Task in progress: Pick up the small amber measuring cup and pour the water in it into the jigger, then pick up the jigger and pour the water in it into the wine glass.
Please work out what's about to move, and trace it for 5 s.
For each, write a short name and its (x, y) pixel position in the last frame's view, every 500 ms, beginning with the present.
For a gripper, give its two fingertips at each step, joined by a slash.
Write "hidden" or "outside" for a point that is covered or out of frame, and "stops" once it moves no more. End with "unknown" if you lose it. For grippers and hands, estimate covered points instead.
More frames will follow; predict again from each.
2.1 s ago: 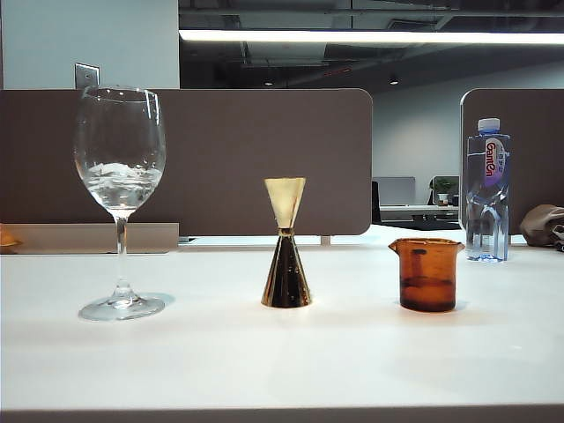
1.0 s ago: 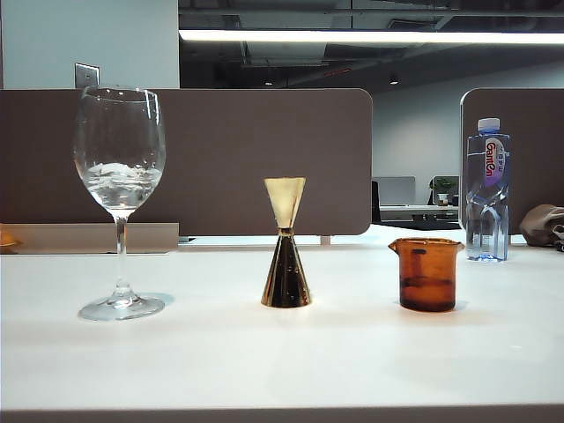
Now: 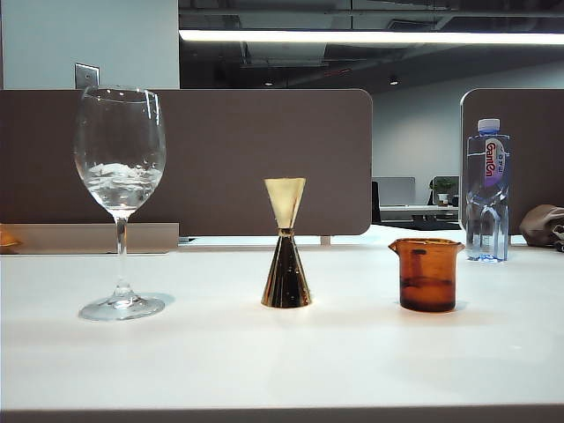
robot's right gripper: outside outside outside outside outside outside outside outside outside outside (514, 156)/(518, 158)

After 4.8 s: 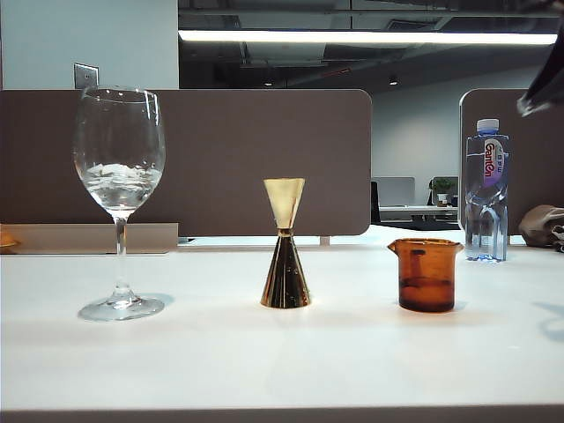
small amber measuring cup: (427, 274) (427, 274) (427, 274) (427, 274) (426, 274) (426, 274) (425, 271) (419, 252) (395, 179) (363, 136) (344, 127)
robot's right gripper: (522, 108)/(526, 110) (509, 211)/(524, 216) (445, 260)/(498, 267) (399, 280)/(462, 282) (398, 283)/(464, 283) (379, 279)/(442, 279) (389, 276)/(429, 276) (392, 274)/(431, 272) (364, 191)/(399, 190) (334, 150)/(364, 140) (314, 147)/(337, 127)

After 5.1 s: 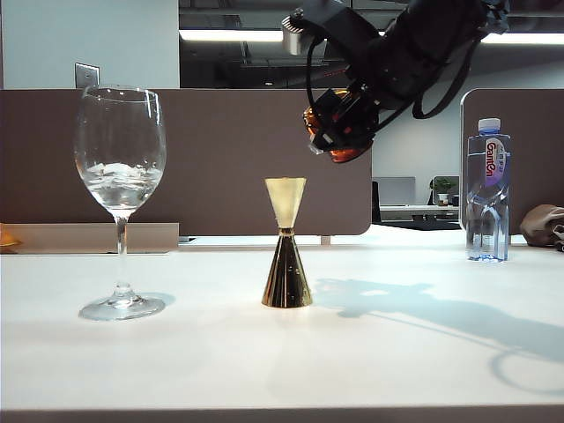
small amber measuring cup: (340, 126) (330, 120) (319, 113) (319, 112) (318, 109) (309, 107) (306, 107) (333, 116) (417, 144) (468, 207) (481, 257)
robot's right gripper: (313, 148)/(334, 126) (307, 146)/(323, 118) (296, 144)/(308, 113) (298, 145)/(306, 113) (302, 148)/(304, 112) (296, 141)/(291, 103) (297, 141)/(287, 103) (298, 141)/(297, 104) (382, 156)/(416, 145) (441, 214)/(481, 217) (444, 268)/(485, 270)

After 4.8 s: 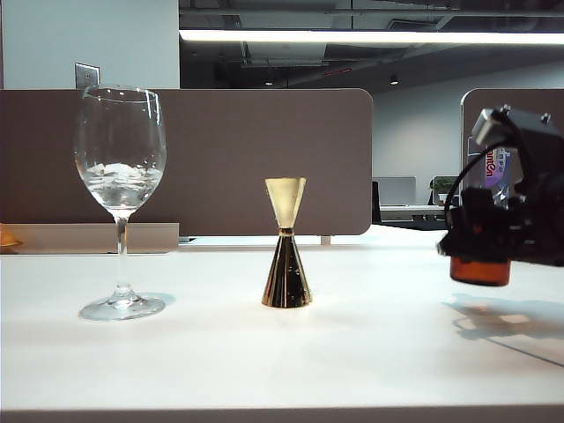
small amber measuring cup: (481, 249) (480, 268) (493, 276) (503, 278) stops
robot's right gripper: (444, 248)/(484, 251) (446, 276)/(486, 278) (449, 278)/(497, 279) (450, 271)/(515, 273) (460, 229)/(538, 231) (399, 197)/(469, 202) (300, 204)/(363, 210) (261, 225)/(320, 228) (256, 240)/(308, 242) (254, 243)/(295, 244) (259, 237)/(295, 238)

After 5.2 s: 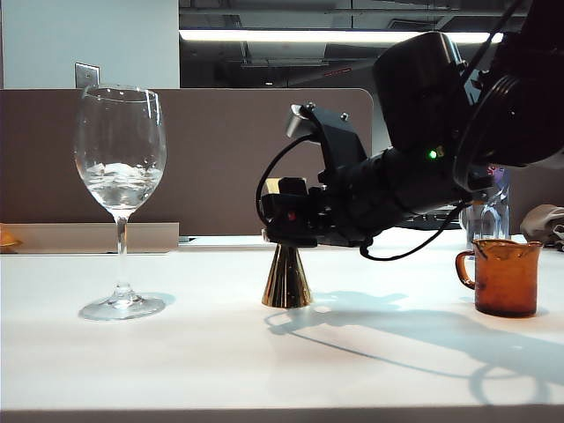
gold jigger: (285, 244) (288, 243) (285, 228) (278, 194) (251, 127) (234, 103) (218, 98) (203, 102) (189, 109) (190, 103) (195, 103)
robot's right gripper: (264, 237)/(293, 238) (270, 238)/(287, 239) (273, 234)/(282, 234) (261, 190)/(270, 191) (234, 125)/(243, 126) (221, 100)/(230, 101) (208, 95)/(217, 96) (187, 99)/(197, 99) (176, 111)/(184, 108) (176, 108)/(182, 103) (181, 110)/(186, 103)

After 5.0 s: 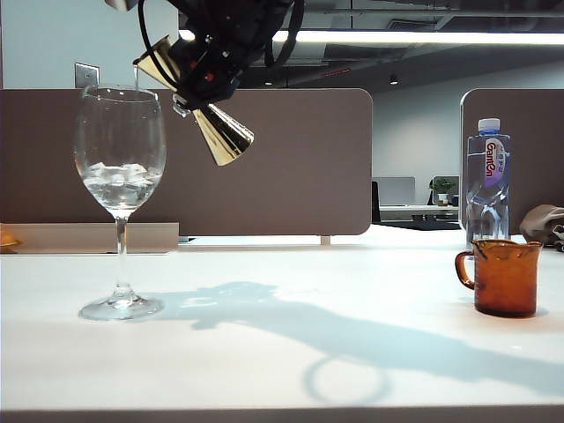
gold jigger: (195, 102) (200, 113) (202, 104) (194, 86) (184, 64) (180, 30) (232, 76) (312, 151) (306, 209) (304, 234) (308, 241)
robot's right gripper: (181, 110)/(186, 103) (186, 123)/(189, 115) (196, 118)/(197, 109) (177, 92)/(176, 82) (175, 78)/(174, 67) (170, 49)/(169, 39) (236, 52)/(241, 44) (301, 148)/(311, 148) (288, 208)/(297, 210) (295, 233)/(304, 233) (301, 237)/(310, 236)

